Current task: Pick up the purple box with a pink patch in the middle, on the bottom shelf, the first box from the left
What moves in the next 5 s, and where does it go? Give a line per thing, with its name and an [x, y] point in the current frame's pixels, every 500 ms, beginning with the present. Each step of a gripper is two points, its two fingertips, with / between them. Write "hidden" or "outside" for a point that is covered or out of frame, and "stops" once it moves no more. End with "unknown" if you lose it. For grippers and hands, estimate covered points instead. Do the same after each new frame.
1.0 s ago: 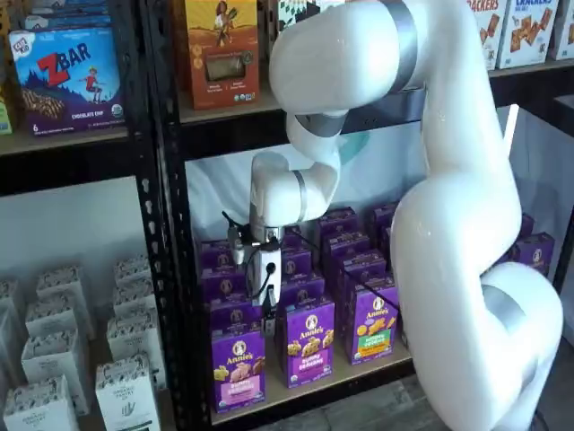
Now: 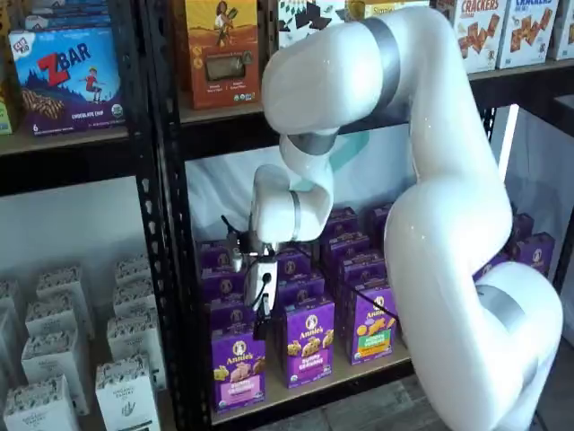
white gripper with black fingers: [259, 339]/[252, 315] [256, 340]/[248, 317] [256, 348]/[248, 324] [257, 355]/[249, 331] [257, 357]/[249, 334] [257, 359]/[249, 336] [256, 359]/[250, 340] [255, 360]/[251, 347] [254, 357]/[251, 346] stops

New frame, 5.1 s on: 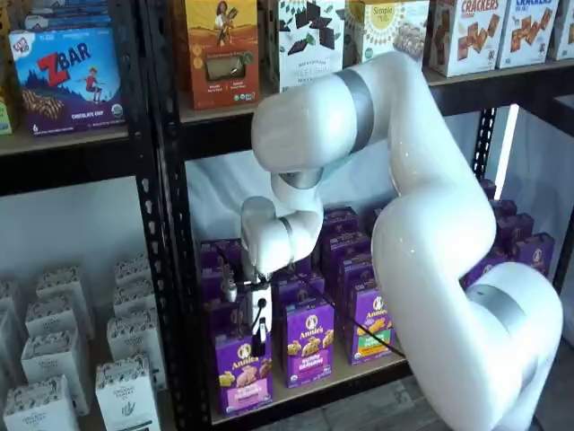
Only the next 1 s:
purple box with pink patch: [244, 372] [249, 381] [262, 372]
white gripper with black fingers: [258, 356]/[256, 345] [264, 363]/[261, 352] [278, 352]/[274, 341]

